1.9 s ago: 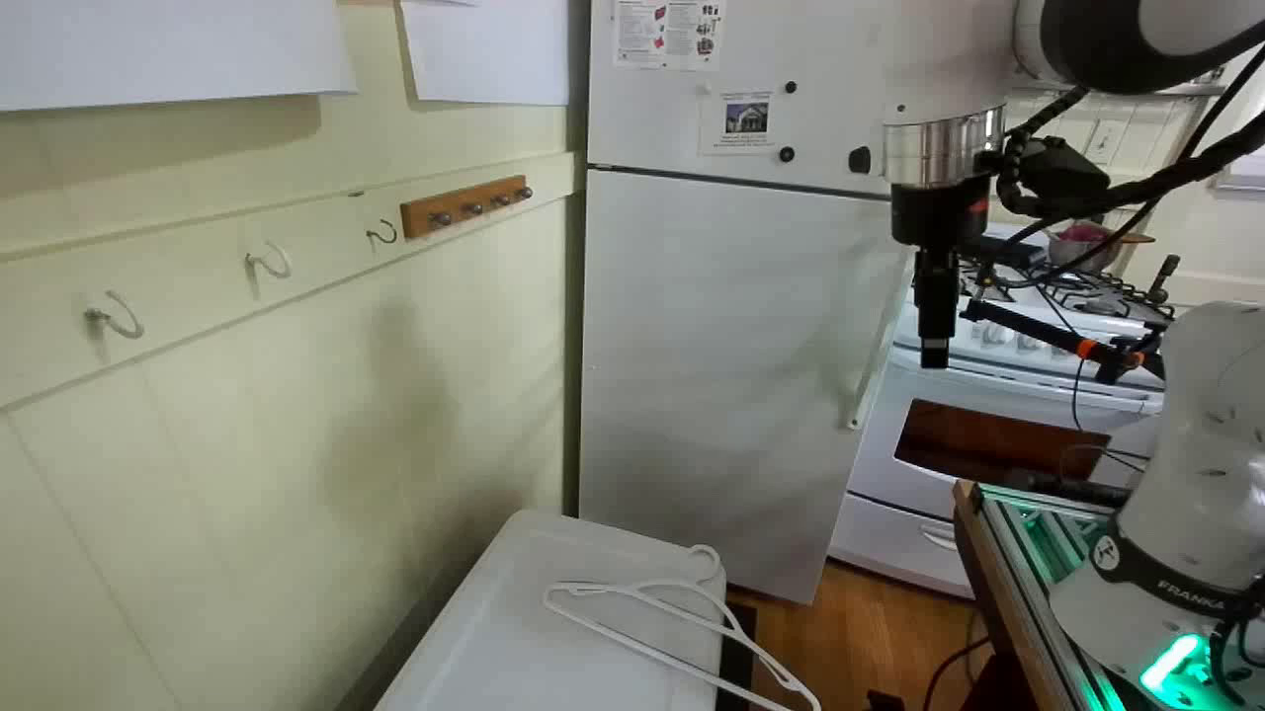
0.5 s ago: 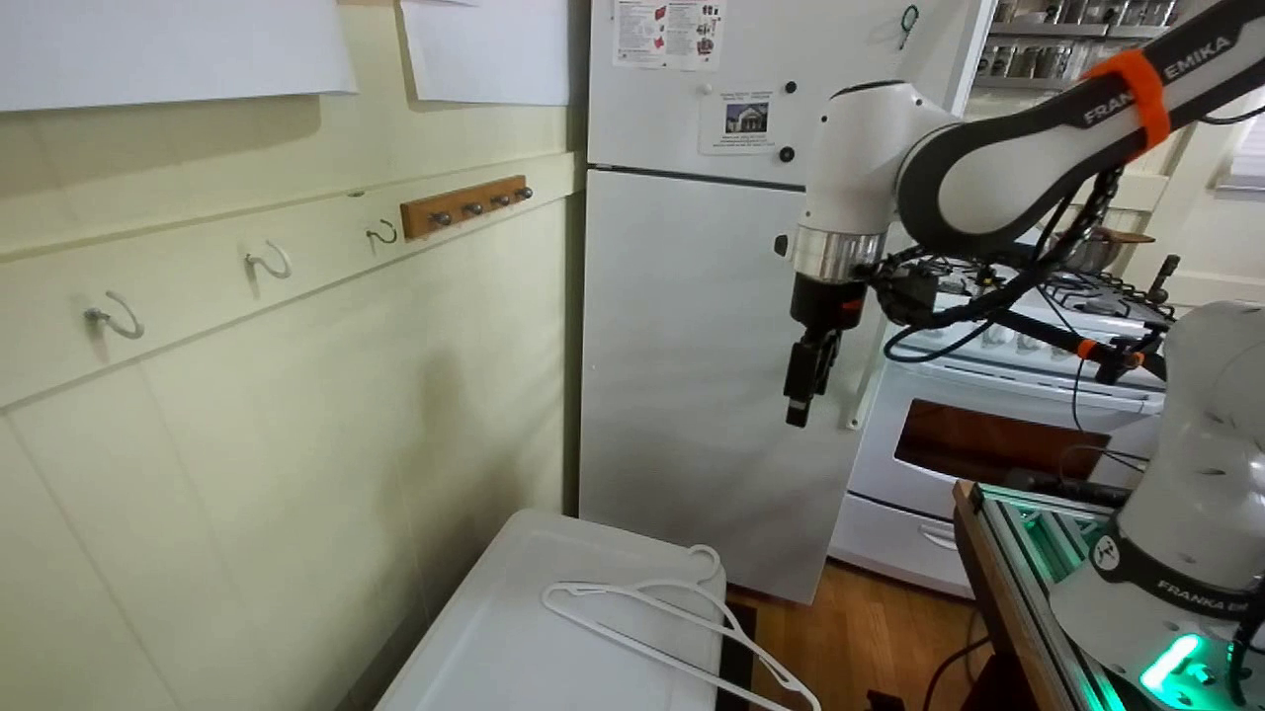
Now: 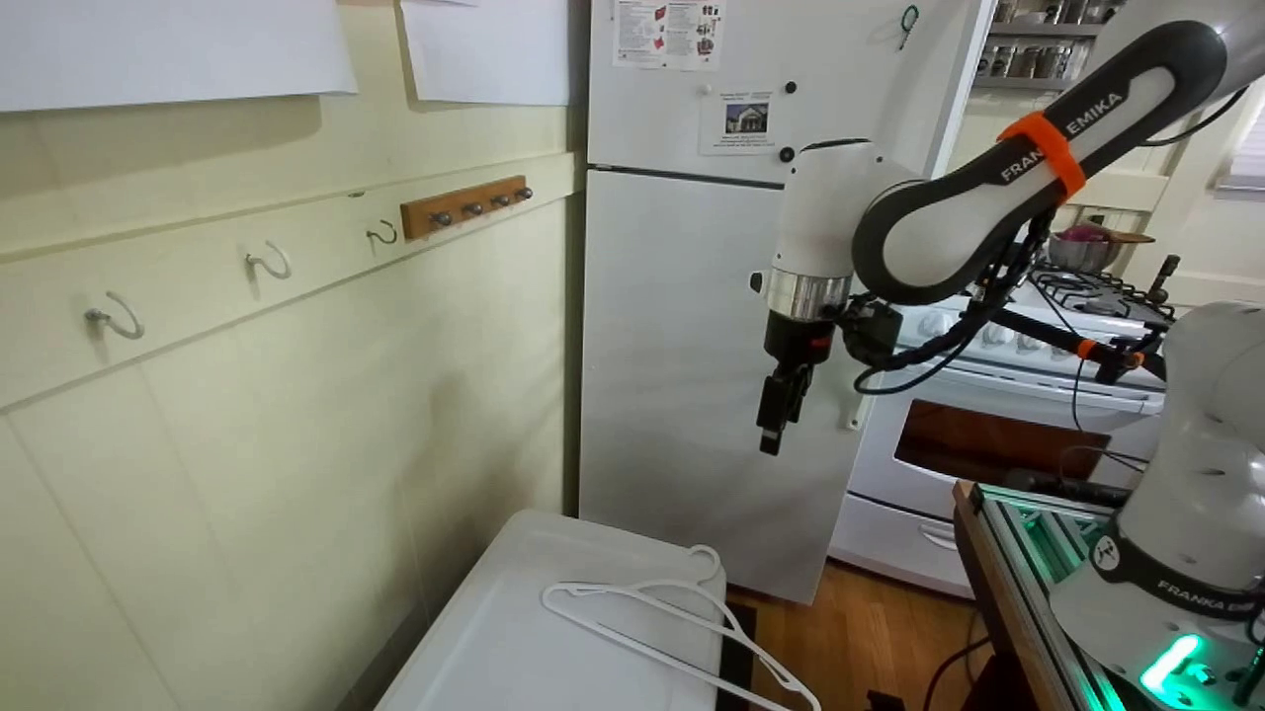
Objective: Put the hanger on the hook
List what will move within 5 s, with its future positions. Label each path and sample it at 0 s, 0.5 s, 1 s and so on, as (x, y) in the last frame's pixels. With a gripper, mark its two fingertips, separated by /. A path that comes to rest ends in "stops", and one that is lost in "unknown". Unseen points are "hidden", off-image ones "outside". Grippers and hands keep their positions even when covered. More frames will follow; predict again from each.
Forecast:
white plastic hanger: (680, 630) (680, 630) (680, 630) (680, 630) (680, 630) (680, 630) (680, 630) (674, 633) (667, 636) (660, 637) (650, 632)
gripper: (788, 420)/(770, 451) (763, 419)/(740, 446) (719, 471)/(689, 500) (687, 507)/(654, 537) (667, 540)/(640, 573) (662, 541)/(635, 574) (652, 553)/(629, 589) (629, 570)/(613, 610) (609, 586)/(603, 607) (596, 598)/(595, 606) (575, 610)/(577, 619)

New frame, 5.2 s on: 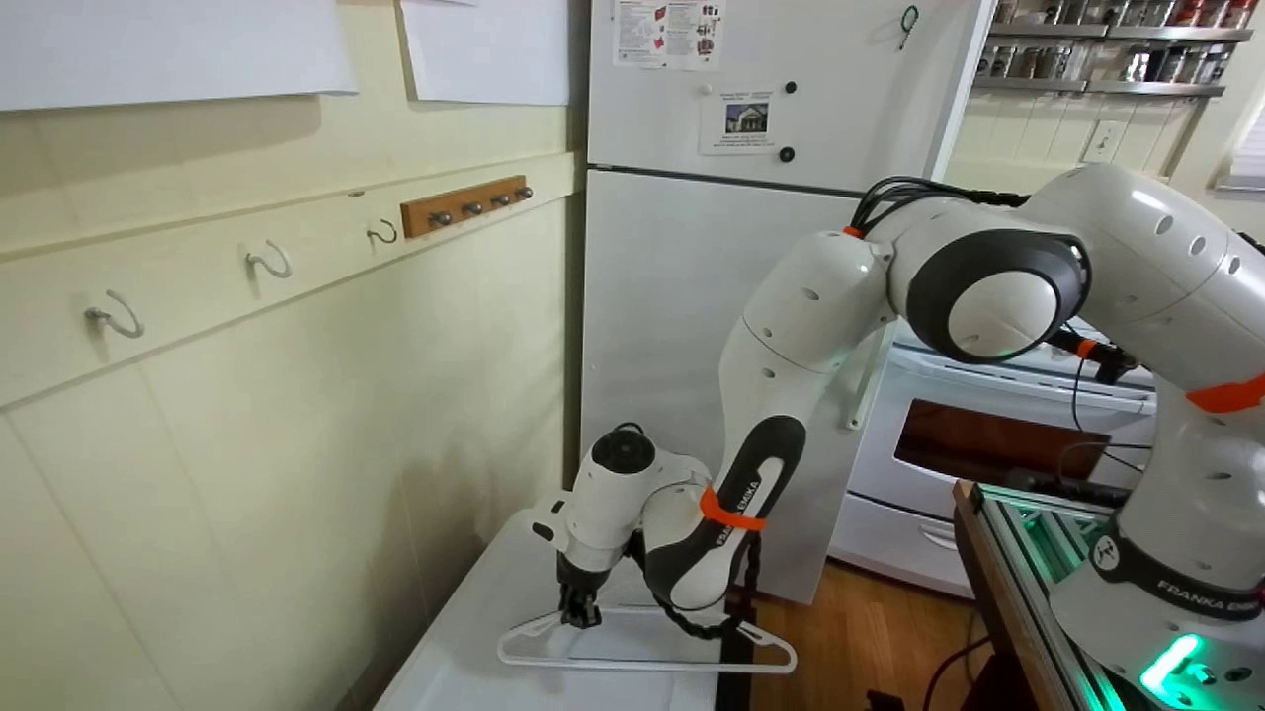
gripper: (565, 609)/(568, 618) (565, 616)/(571, 623) (564, 620)/(571, 626) (564, 620)/(570, 626) (560, 617)/(572, 628) (547, 597)/(581, 631) (552, 603)/(600, 635) (559, 589)/(604, 623) (597, 578)/(630, 619) (628, 576)/(653, 618) (626, 574)/(644, 609)

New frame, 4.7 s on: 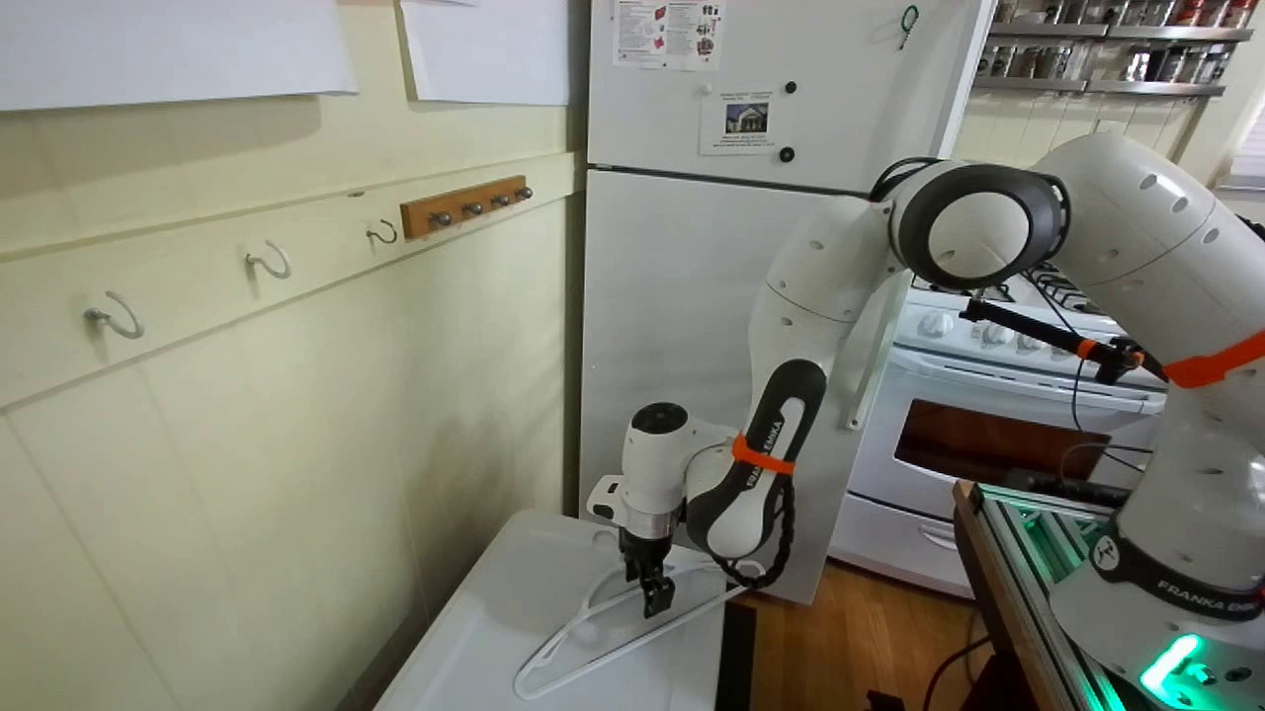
white plastic hanger: (632, 616) (632, 616) (632, 616) (620, 602) (596, 583) (547, 544) (510, 523) (479, 511) (449, 496) (412, 486) (348, 450)
gripper: (632, 578)/(651, 612) (623, 578)/(636, 605) (619, 587)/(627, 604) (617, 585)/(620, 591) (588, 557)/(593, 563) (543, 518)/(547, 525) (518, 503)/(523, 510) (488, 485)/(493, 493) (453, 467)/(458, 475) (408, 453)/(414, 461) (353, 415)/(359, 425)

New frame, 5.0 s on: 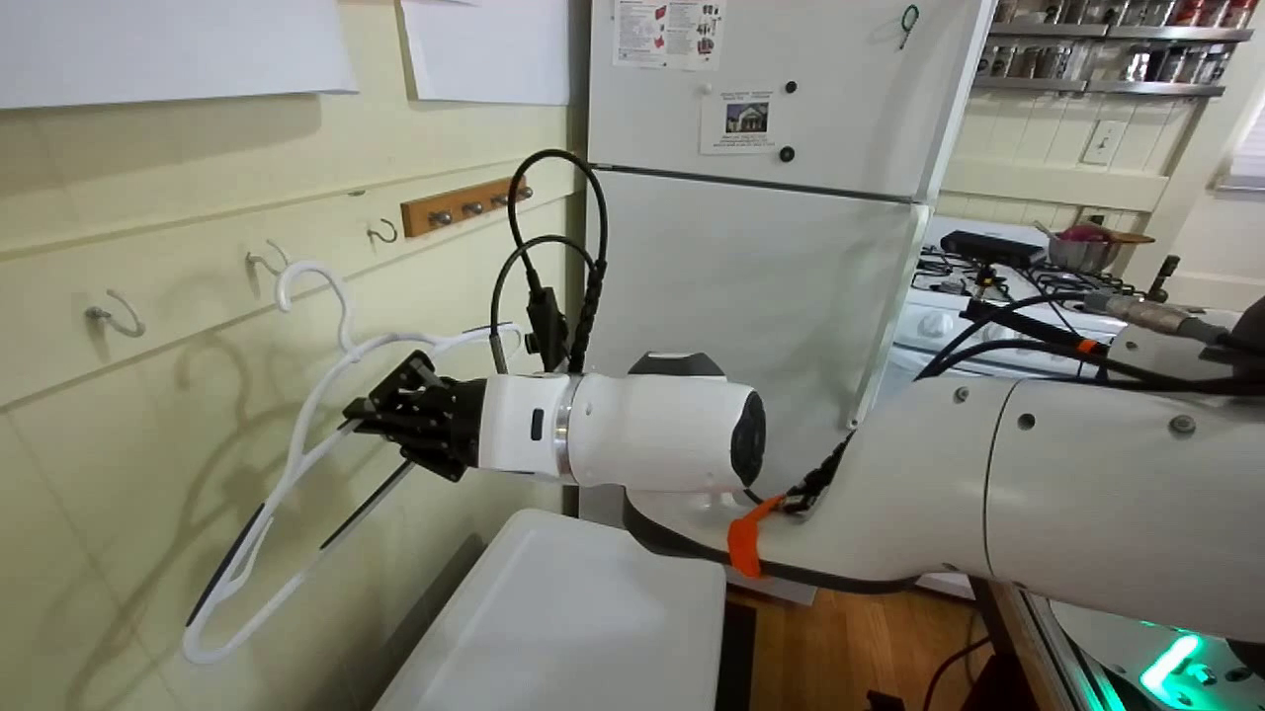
white plastic hanger: (348, 450) (309, 434) (298, 434) (276, 433) (243, 440) (199, 465) (178, 483) (167, 502) (158, 510) stops
gripper: (353, 415)/(359, 425) (317, 394)/(324, 405) (317, 394)/(324, 405) (283, 396)/(290, 408) (257, 394)/(266, 405) (216, 418)/(227, 428) (199, 426)/(211, 437) (181, 462)/(193, 472) (188, 479)/(217, 500) (170, 480)/(248, 541) (202, 516)/(290, 583)

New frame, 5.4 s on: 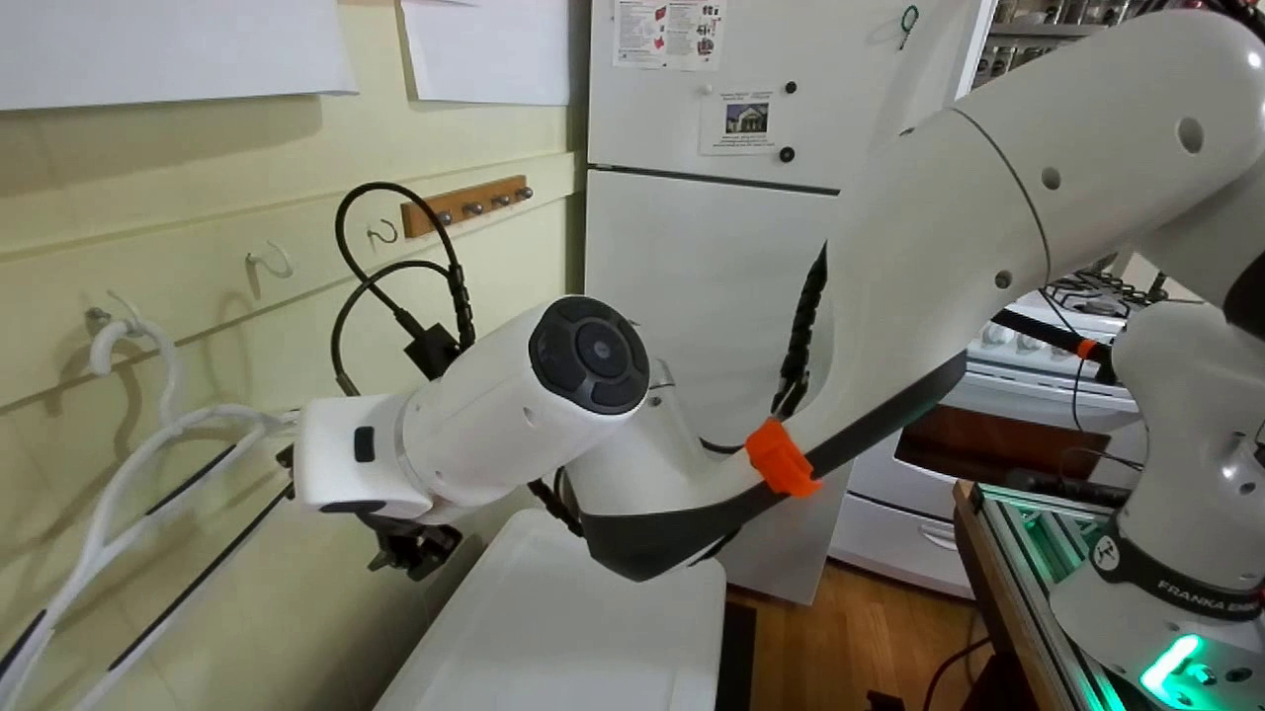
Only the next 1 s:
white plastic hanger: (152, 517) (167, 503) (172, 497)
gripper: (296, 493)/(372, 556) (424, 489)/(484, 555) (524, 458)/(557, 531)

